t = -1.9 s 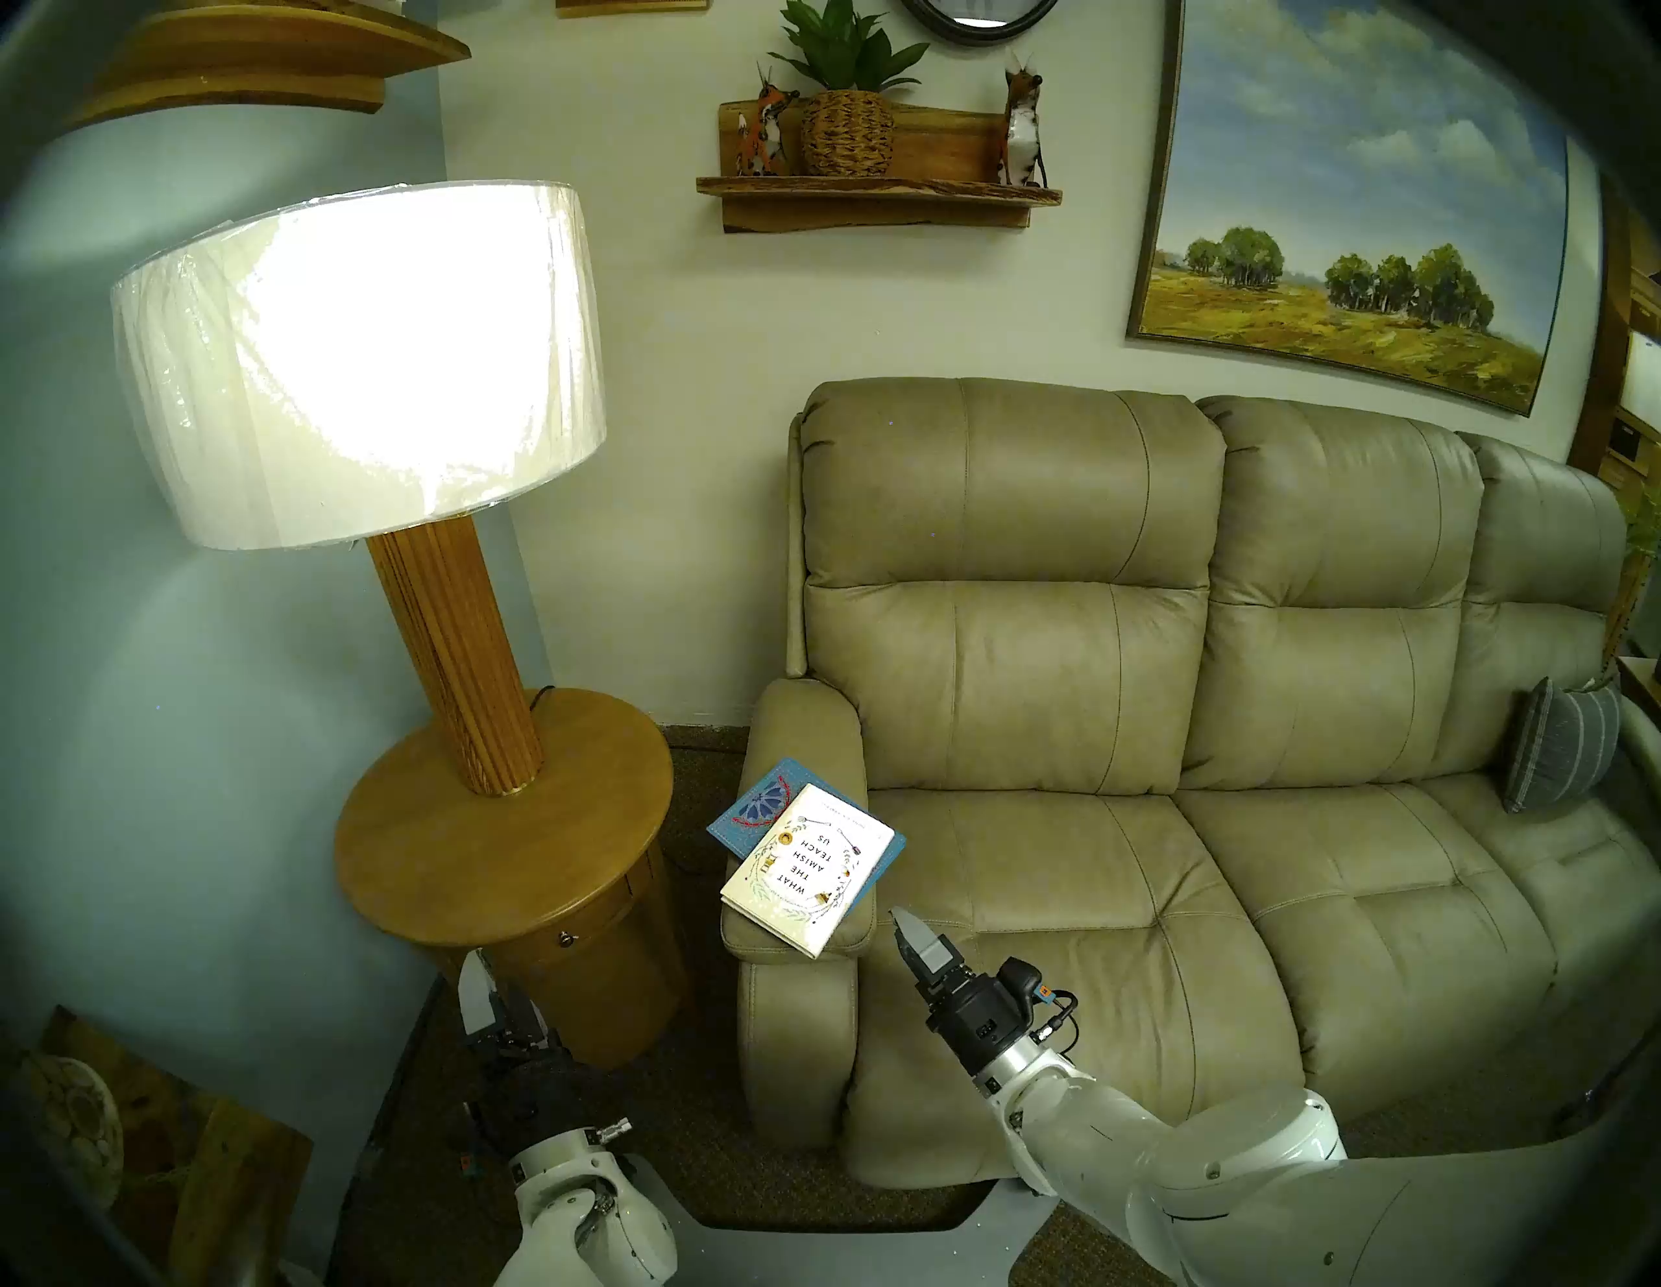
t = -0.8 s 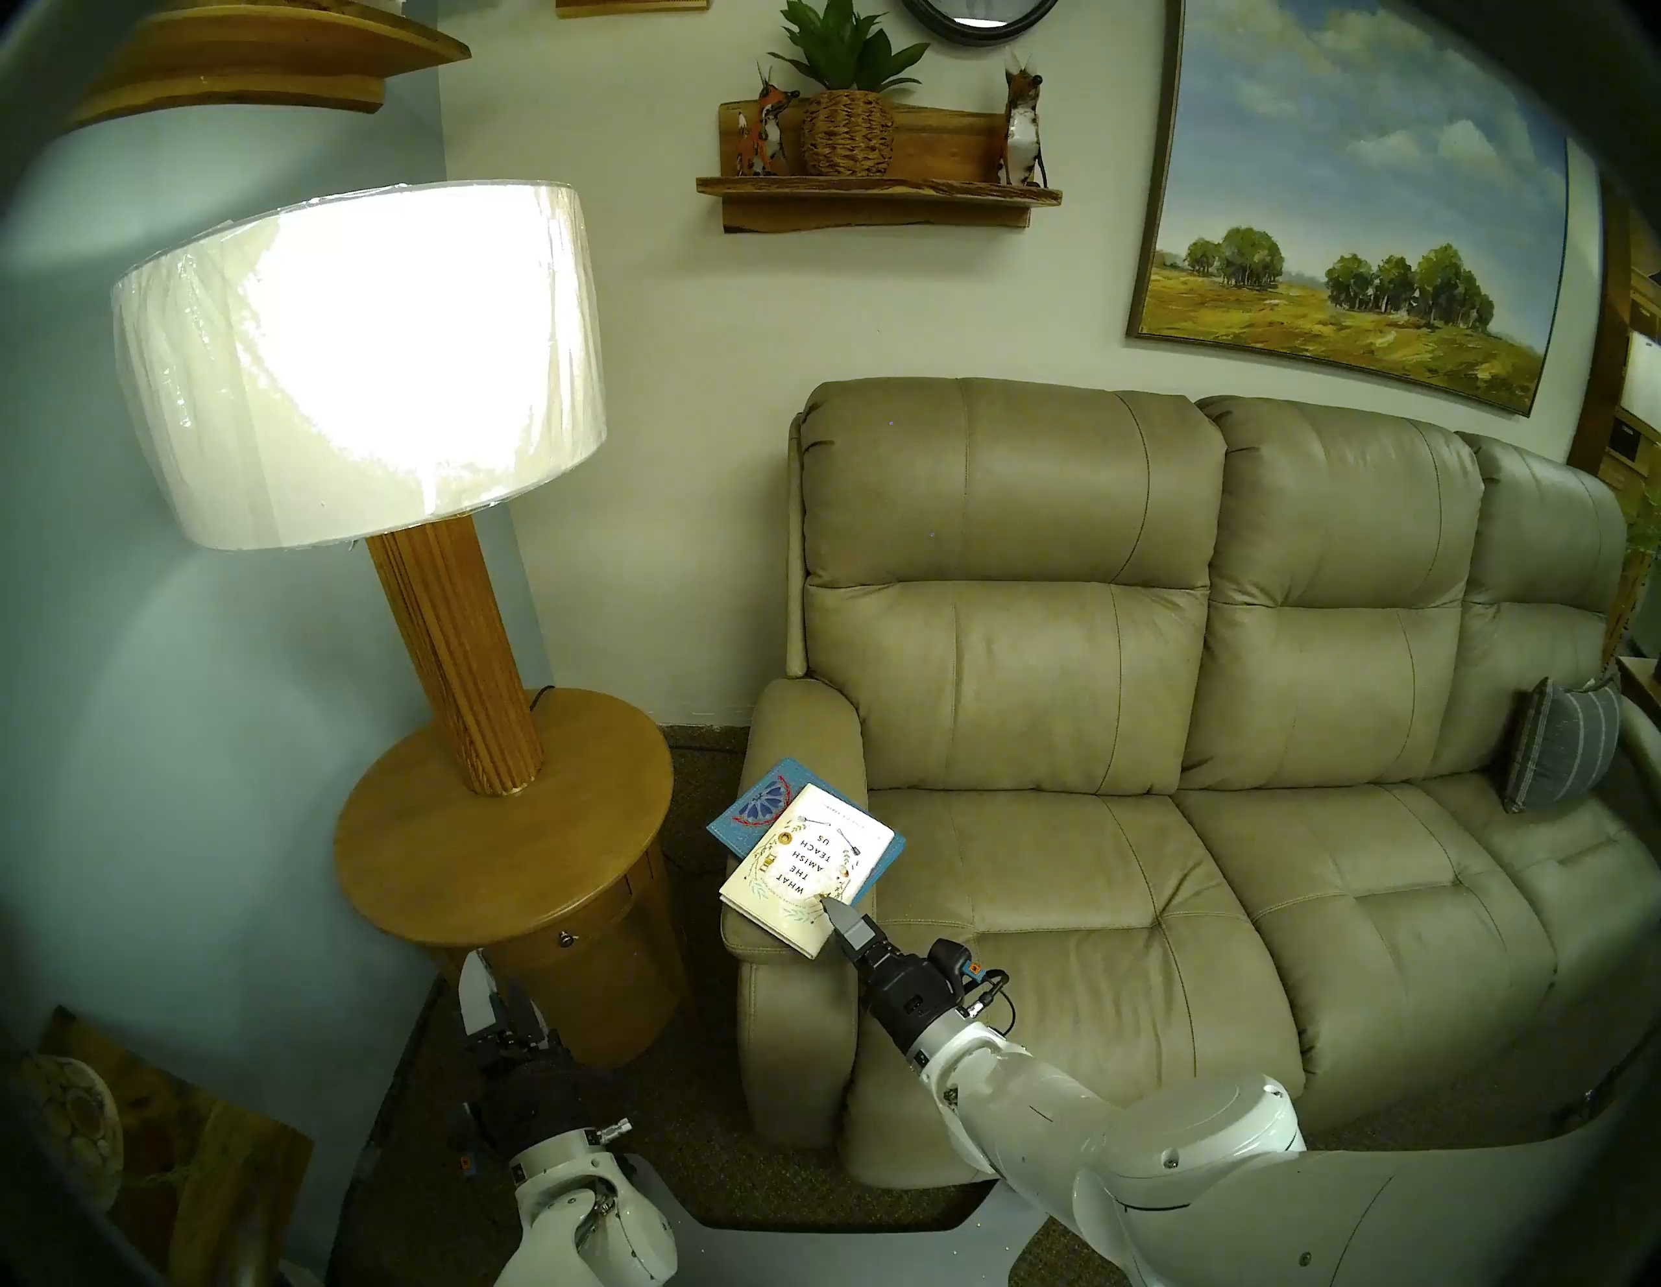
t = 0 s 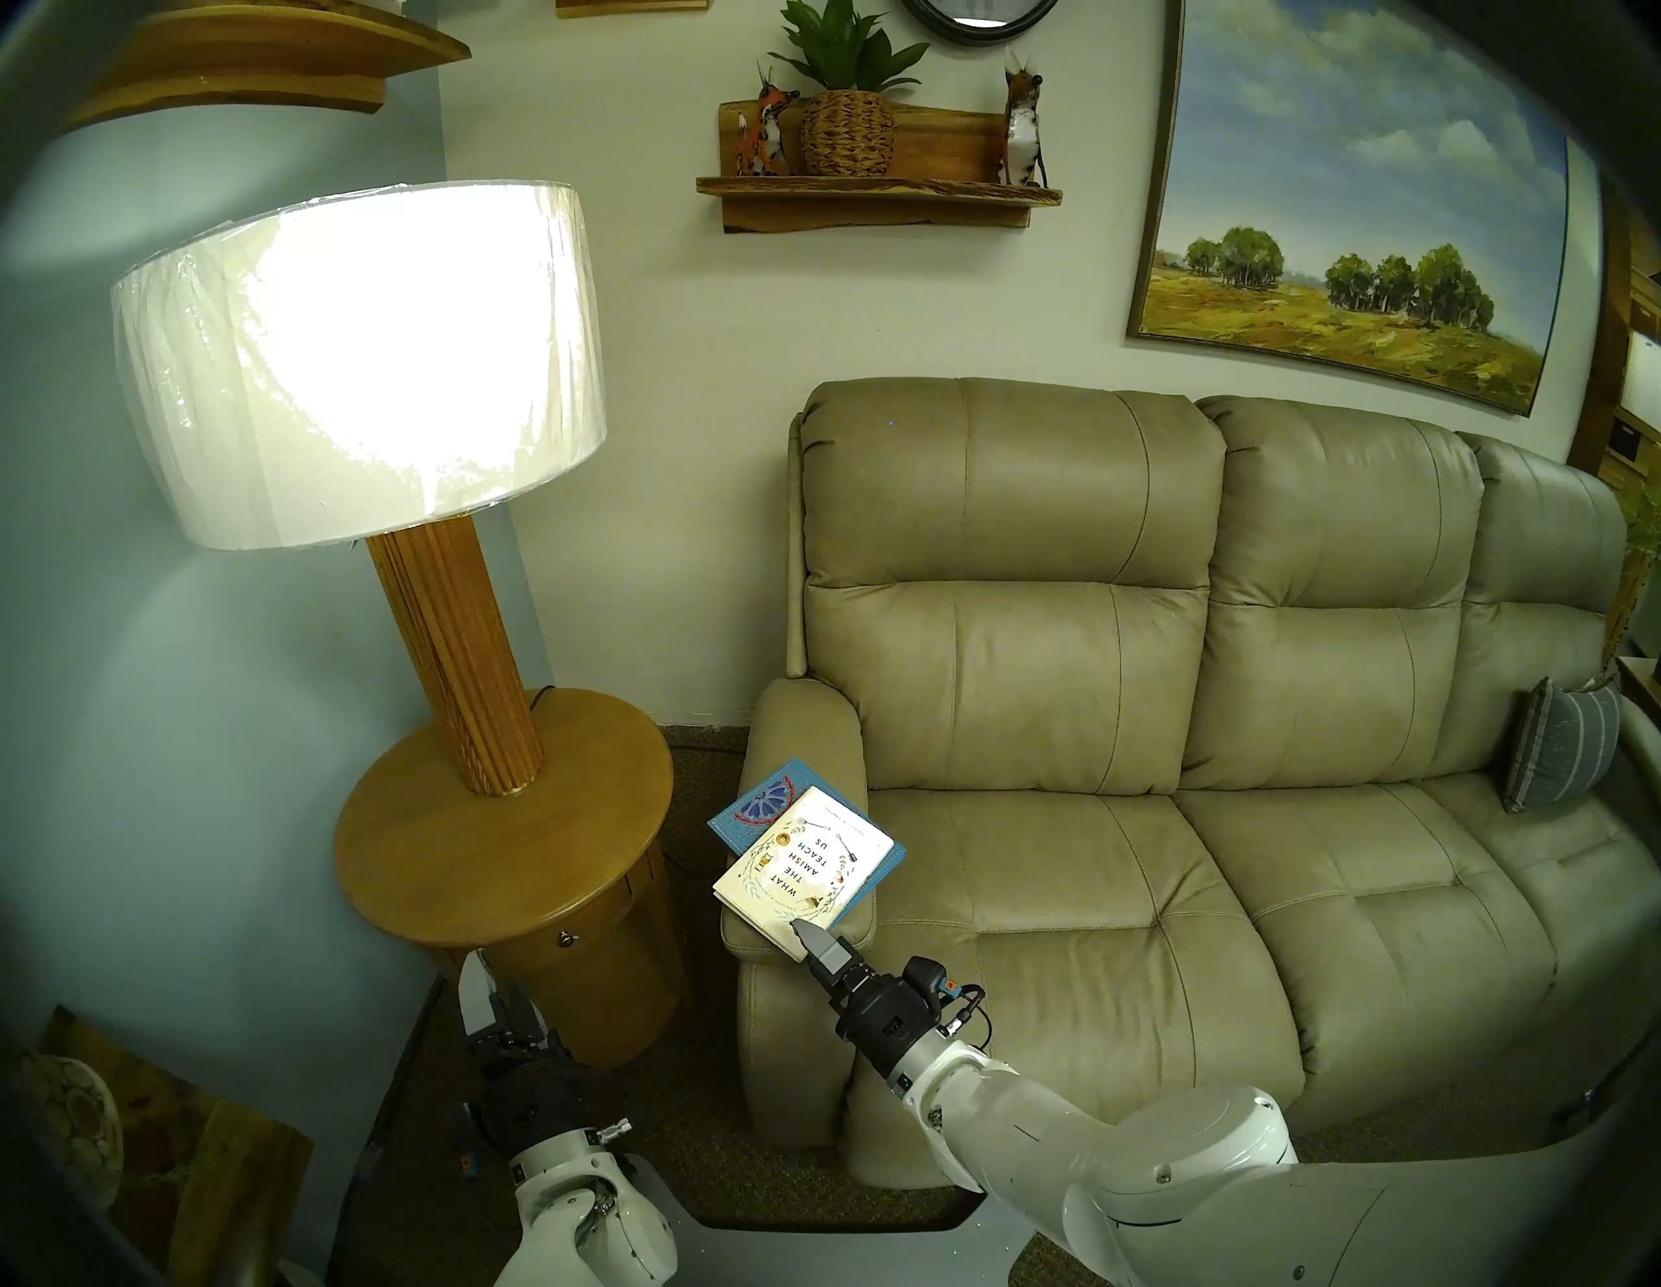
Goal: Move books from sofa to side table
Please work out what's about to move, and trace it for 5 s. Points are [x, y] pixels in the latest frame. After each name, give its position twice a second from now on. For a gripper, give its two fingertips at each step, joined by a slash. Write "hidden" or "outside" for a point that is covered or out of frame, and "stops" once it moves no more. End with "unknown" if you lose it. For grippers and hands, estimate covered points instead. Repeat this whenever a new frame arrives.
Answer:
white book: [802, 872] [802, 872] [805, 856] [766, 840] [720, 863] [669, 914] [614, 903] [531, 895] [491, 891] [502, 880] [511, 871]
robot's left gripper: [510, 980]/[473, 955] [510, 980]/[473, 955] [510, 980]/[473, 955] [510, 980]/[473, 955] [557, 966]/[522, 941] [590, 962]/[559, 934] [545, 928]/[533, 919] [436, 923]/[427, 916] [407, 940]/[398, 931] [430, 914]/[421, 904] [429, 930]/[399, 890]
robot's right gripper: [806, 950]/[794, 924] [800, 927]/[788, 896] [798, 908]/[796, 904] [774, 885]/[772, 883] [717, 920]/[715, 918] [674, 990]/[672, 990] [687, 986]/[685, 985] [786, 978]/[778, 971] [836, 989]/[831, 978] [858, 991]/[855, 978] [865, 991]/[862, 979]

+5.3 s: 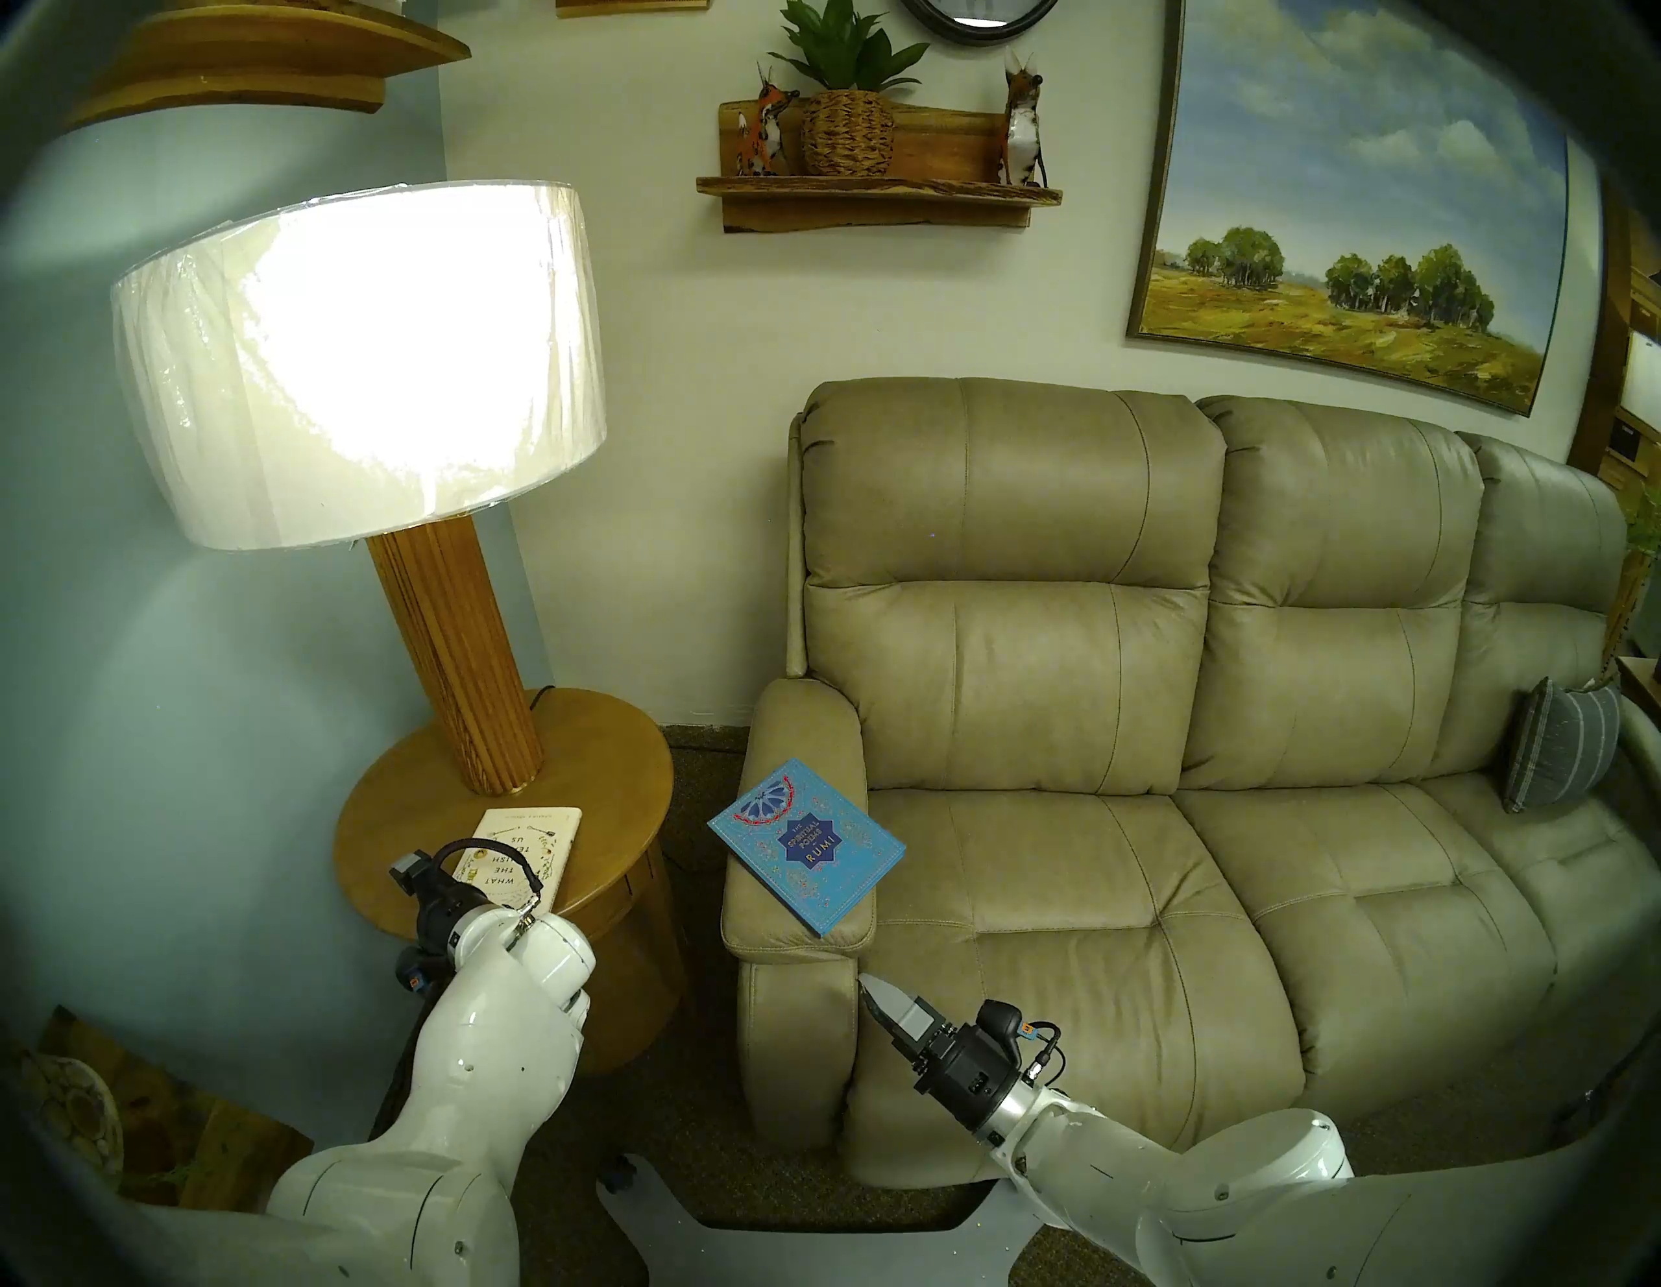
robot's left gripper: [430, 914]/[396, 867] [422, 877]/[415, 823] [409, 873]/[420, 819] [413, 880]/[439, 829] [417, 878]/[452, 832] [446, 864]/[489, 827] [408, 894]/[447, 850] [426, 930]/[443, 879] [477, 938]/[480, 894] [493, 922]/[485, 893] [495, 919]/[480, 901]
robot's right gripper: [864, 991]/[860, 979] [867, 990]/[864, 977] [881, 996]/[879, 982] [884, 998]/[883, 983] [884, 1001]/[883, 985] [902, 1007]/[901, 991] [903, 1011]/[902, 994] [923, 987]/[920, 974] [934, 942]/[921, 927] [927, 926]/[902, 908] [903, 914]/[871, 894]

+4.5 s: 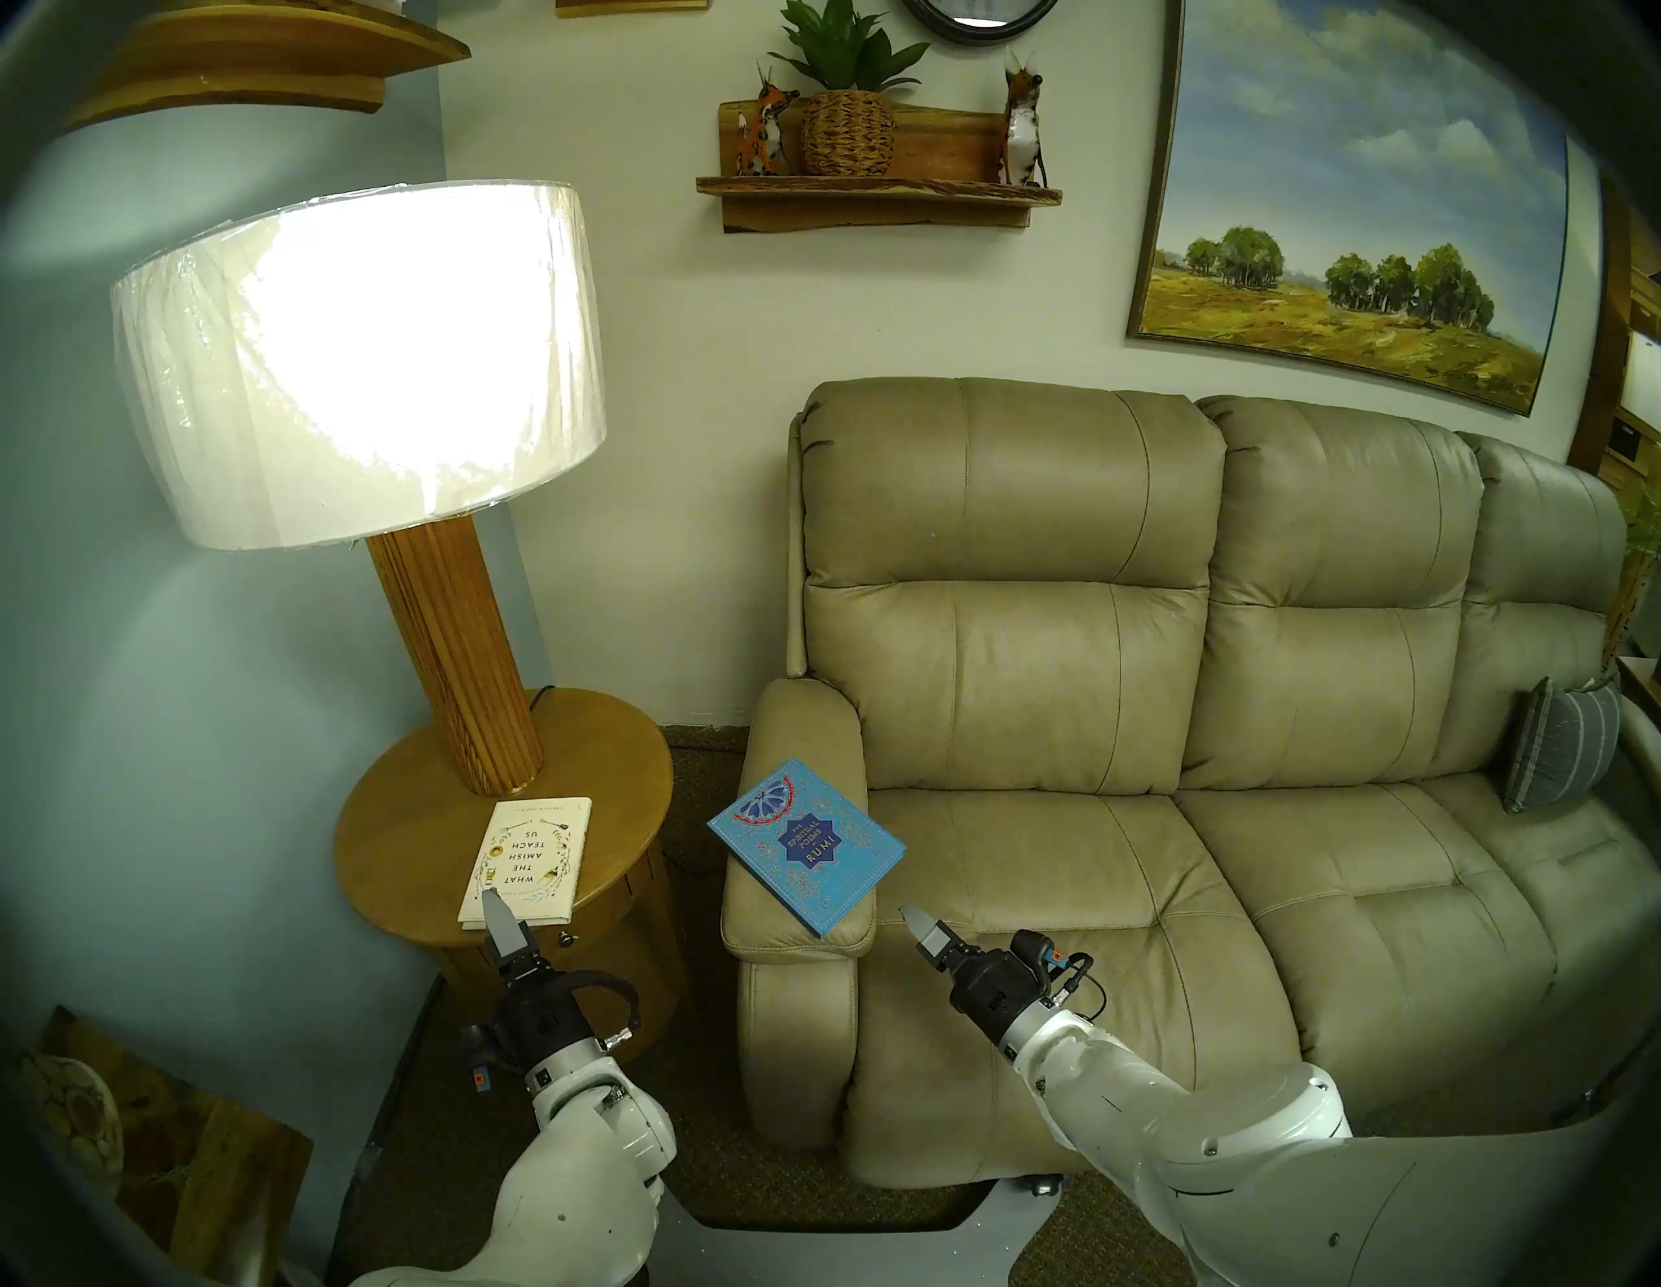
blue patterned book: [807, 846] [807, 846] [807, 846] [807, 846] [805, 845] [799, 843] [799, 843] [768, 854] [756, 846] [732, 857] [697, 896]
robot's left gripper: [493, 922]/[485, 893] [495, 919]/[480, 901] [500, 937]/[482, 922] [496, 951]/[476, 934] [513, 959]/[493, 939] [510, 967]/[489, 944] [509, 961]/[484, 940] [545, 977]/[518, 957] [573, 988]/[543, 966] [604, 959]/[577, 933] [624, 938]/[601, 909]
robot's right gripper: [927, 926]/[902, 908] [903, 914]/[871, 894] [889, 894]/[854, 873] [890, 874]/[856, 849] [877, 866]/[845, 838] [872, 863]/[845, 835] [859, 846]/[856, 842] [834, 851]/[832, 847] [824, 846]/[825, 842] [807, 863]/[809, 858] [776, 895]/[777, 890]

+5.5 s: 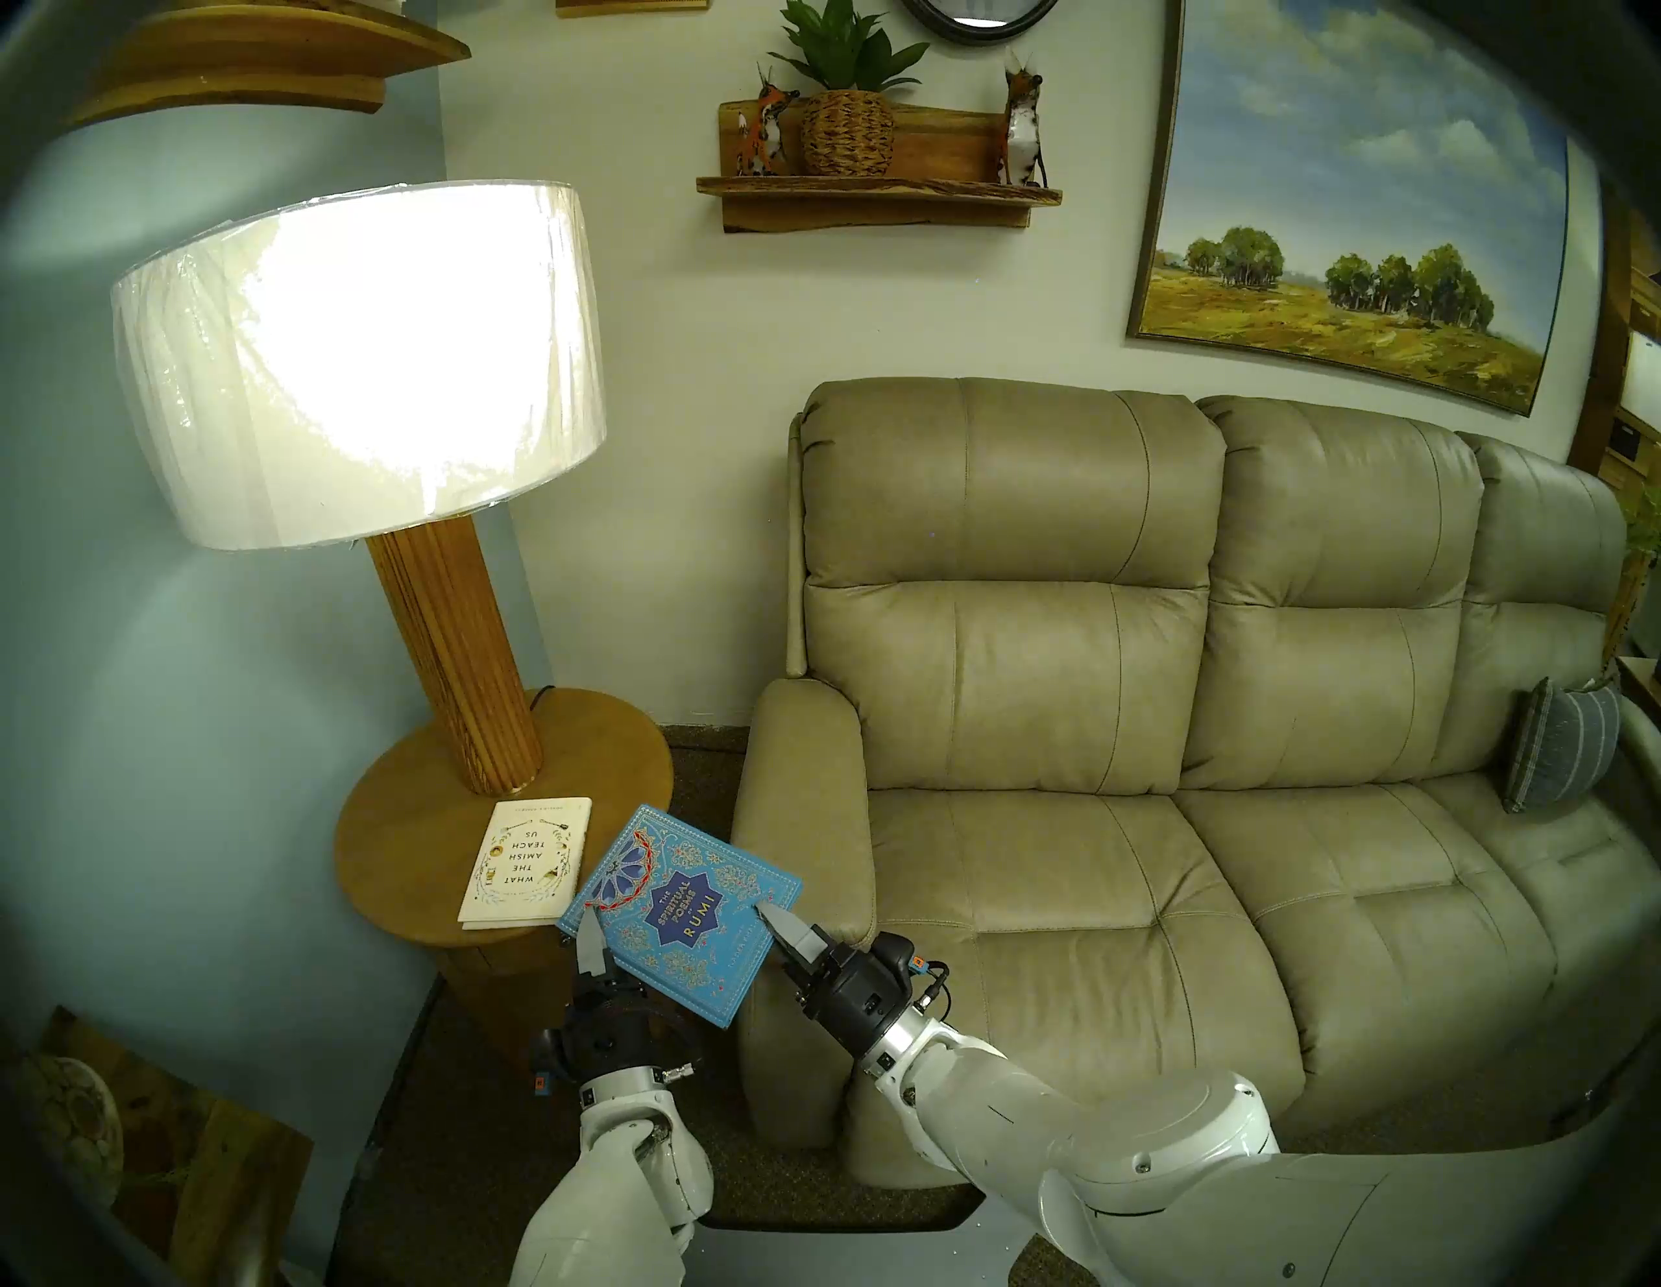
blue patterned book: [680, 913] [584, 887] [524, 882] [503, 869] [506, 872] [506, 890] [496, 867] [498, 867] [509, 872] [515, 868] [521, 864]
robot's left gripper: [594, 919]/[587, 910] [500, 907]/[495, 902] [448, 915]/[442, 907] [433, 896]/[427, 886] [429, 901]/[419, 861] [429, 932]/[435, 874] [387, 889]/[393, 829] [385, 881]/[410, 824] [379, 866]/[417, 813] [389, 850]/[411, 793] [498, 879]/[519, 824]
robot's right gripper: [760, 911]/[761, 907] [764, 923]/[766, 898] [808, 934]/[810, 914] [846, 944]/[849, 924] [861, 941]/[866, 921] [870, 943]/[877, 921] [878, 946]/[886, 923] [887, 946]/[895, 923] [887, 948]/[894, 925] [893, 946]/[900, 924] [916, 945]/[921, 925]

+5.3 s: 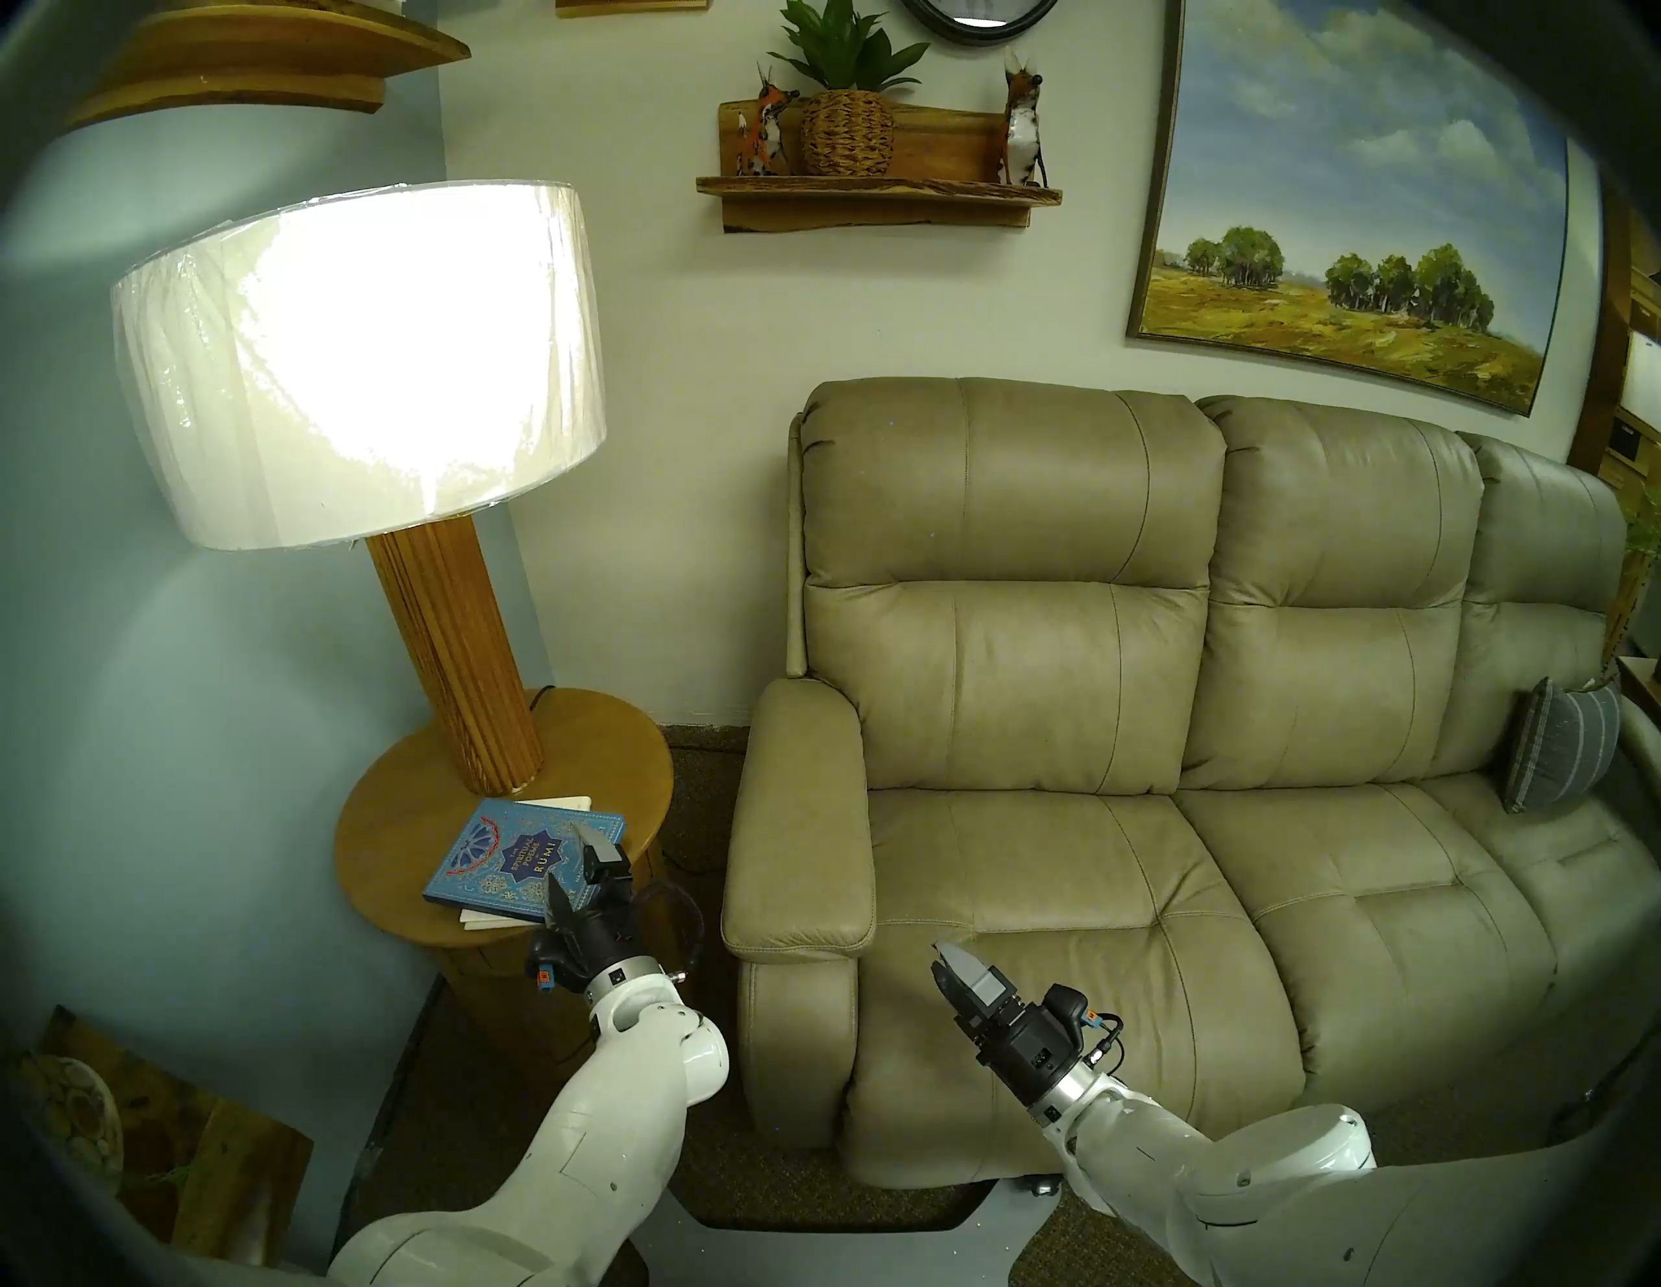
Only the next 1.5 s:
robot's left gripper: [549, 876]/[572, 827] [594, 889]/[620, 846] [592, 940]/[610, 902] [580, 975]/[572, 941]

